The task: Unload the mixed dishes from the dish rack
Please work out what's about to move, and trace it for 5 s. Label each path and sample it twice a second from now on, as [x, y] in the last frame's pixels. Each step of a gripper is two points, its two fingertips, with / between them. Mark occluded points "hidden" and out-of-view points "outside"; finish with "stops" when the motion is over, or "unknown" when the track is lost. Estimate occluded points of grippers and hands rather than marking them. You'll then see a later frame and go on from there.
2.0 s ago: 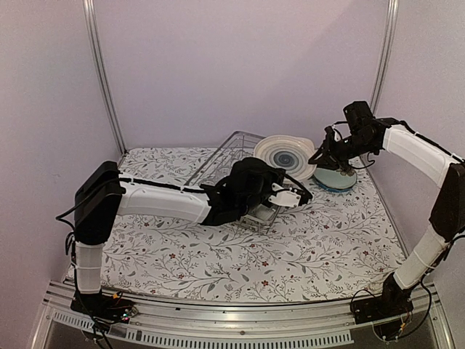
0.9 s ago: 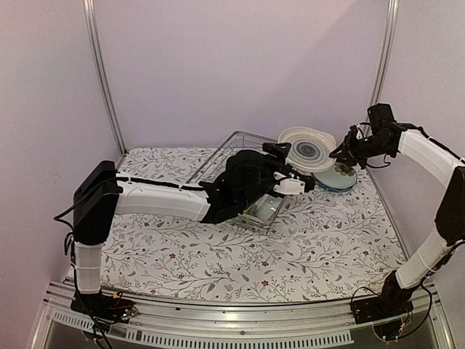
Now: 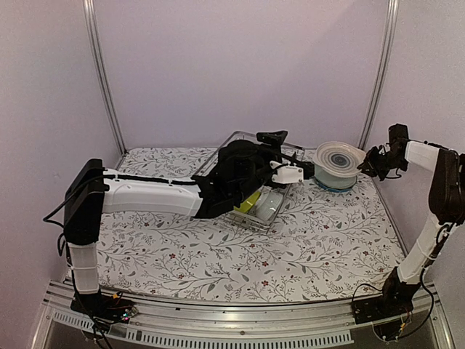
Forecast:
cream plate with blue rings: [340, 159] [338, 162] [336, 164] [335, 167] [335, 169] stops
robot's left gripper: [285, 133]/[288, 165] [285, 133]/[288, 165] [284, 133]/[287, 165] [284, 133]/[287, 165] [283, 132]/[287, 164] [279, 121]/[289, 154] [275, 107]/[295, 135] [275, 131]/[294, 149] [273, 145]/[291, 160] [237, 134]/[258, 144] [219, 120]/[243, 128]
robot's right gripper: [359, 167]/[360, 169] [356, 172]/[358, 174] [354, 171]/[356, 173] [352, 173]/[353, 175] [351, 169]/[357, 175] [350, 167]/[360, 174] [354, 142]/[370, 156] [347, 142]/[365, 155] [313, 136]/[332, 147] [288, 148]/[309, 157] [282, 154]/[301, 164]

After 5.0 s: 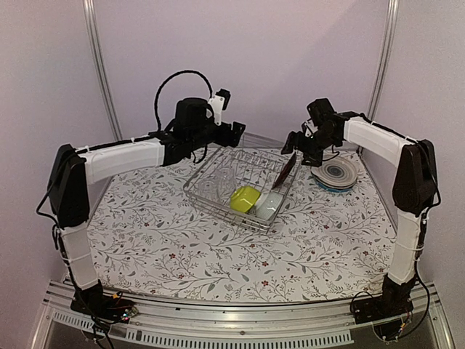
red floral plate: [285, 171] [285, 171] [285, 171] [284, 171] [286, 170] [289, 165] [291, 154] [294, 150] [316, 144] [327, 145] [332, 154]
robot's left gripper: [219, 120]/[243, 128] [214, 119]/[238, 126] [213, 120]/[237, 127] [212, 119]/[237, 126] [212, 119]/[237, 126] [212, 119]/[237, 126] [212, 119]/[237, 126] [213, 119]/[238, 126] [211, 113]/[237, 121] [208, 109]/[235, 116] [208, 108]/[234, 115]
robot's right gripper: [282, 153]/[302, 164] [281, 159]/[297, 168] [281, 160]/[293, 168] [282, 161]/[290, 166] [286, 162]/[291, 166] [291, 155]/[296, 160] [296, 148]/[302, 152] [297, 140]/[302, 145] [324, 139]/[327, 144] [349, 141]/[351, 147] [345, 150]/[347, 155]

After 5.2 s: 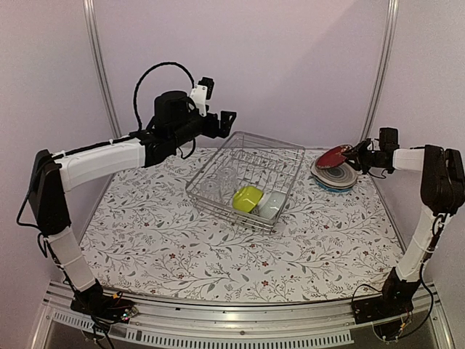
red floral plate: [334, 157] [334, 160] [335, 165] [336, 168] stops
robot's left gripper: [208, 108]/[234, 115] [208, 108]/[234, 115] [208, 108]/[234, 115] [208, 108]/[234, 115] [208, 108]/[234, 115] [207, 111]/[233, 119] [201, 131]/[226, 141] [208, 142]/[232, 154] [217, 156]/[239, 168] [219, 164]/[239, 175] [221, 170]/[239, 179]
robot's right gripper: [343, 153]/[345, 158] [341, 155]/[343, 160] [342, 159]/[344, 167] [346, 167]/[352, 177] [351, 168]/[359, 176] [346, 160]/[358, 170] [326, 128]/[348, 136] [338, 128]/[362, 130] [337, 127]/[361, 129] [329, 133]/[351, 136] [326, 135]/[347, 139]

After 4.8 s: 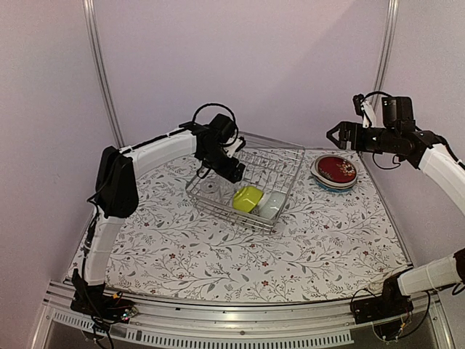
clear drinking glass: [227, 181] [228, 181] [228, 165] [228, 135] [242, 118] [253, 116] [259, 113] [270, 114] [309, 138] [347, 176] [355, 191]
robot's left gripper: [220, 169]/[239, 180] [223, 170]/[237, 178] [221, 153]/[236, 160] [216, 119]/[231, 125] [227, 103]/[240, 110] [239, 101]/[251, 110] [243, 100]/[254, 109] [239, 101]/[256, 113] [214, 98]/[239, 107] [207, 103]/[233, 110] [205, 107]/[231, 114]
robot's right gripper: [327, 135]/[349, 138] [322, 137]/[342, 143] [317, 136]/[334, 145] [307, 122]/[317, 137] [277, 116]/[282, 132] [269, 110]/[268, 120] [268, 105]/[267, 108] [271, 103]/[271, 104] [304, 124]/[304, 125] [340, 172]/[341, 173] [348, 188]/[349, 188]

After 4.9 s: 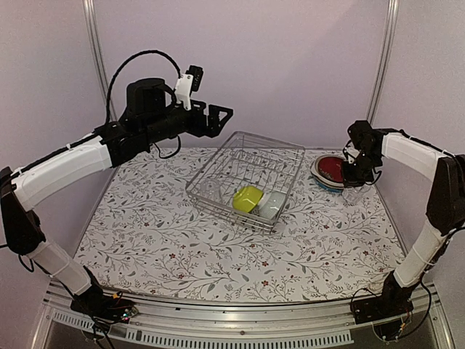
clear drinking glass: [355, 190] [360, 198] stops
clear drinking glass: [211, 193] [211, 193] [211, 193] [211, 193] [211, 193] [211, 193] [211, 193] [211, 193] [214, 191] [216, 179] [215, 146]
robot's left gripper: [205, 106]/[231, 113] [204, 110]/[230, 116] [204, 114]/[230, 120] [206, 128]/[232, 135] [204, 155]/[229, 164] [202, 173]/[224, 182] [202, 181]/[222, 189] [201, 183]/[221, 191] [202, 188]/[222, 196] [205, 179]/[222, 186] [202, 128]/[220, 133]
robot's right gripper: [347, 186]/[348, 186] [352, 194]/[353, 194] [353, 192]/[356, 192] [345, 187]/[363, 187] [338, 163]/[361, 167] [334, 149]/[355, 156] [330, 143]/[348, 151] [329, 141]/[347, 150] [328, 140]/[346, 149] [326, 135]/[342, 146] [297, 124]/[307, 137]

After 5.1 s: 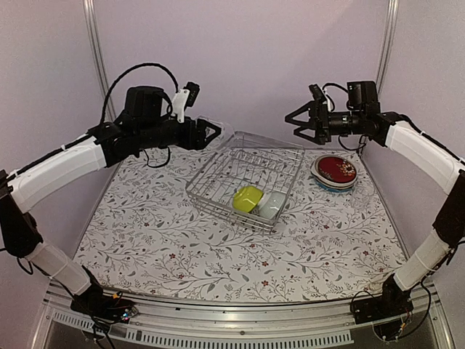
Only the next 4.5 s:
clear drinking glass: [214, 134] [220, 122] [224, 119] [233, 120] [272, 133] [321, 168] [333, 183] [336, 194] [336, 198] [336, 198]
robot's left gripper: [202, 127]/[219, 131] [208, 116]/[221, 119] [214, 112]/[224, 114] [214, 108]/[226, 111] [204, 113]/[223, 115] [203, 128]/[225, 128] [204, 135]/[226, 135] [204, 138]/[227, 138] [206, 141]/[228, 141] [206, 142]/[229, 143]
robot's right gripper: [286, 120]/[294, 133] [249, 118]/[250, 131] [239, 117]/[237, 123] [240, 113]/[240, 114] [275, 126]/[275, 127] [315, 163]/[316, 163] [327, 182]/[328, 182] [330, 193]/[331, 192] [331, 196]/[332, 196] [325, 193]/[337, 189]

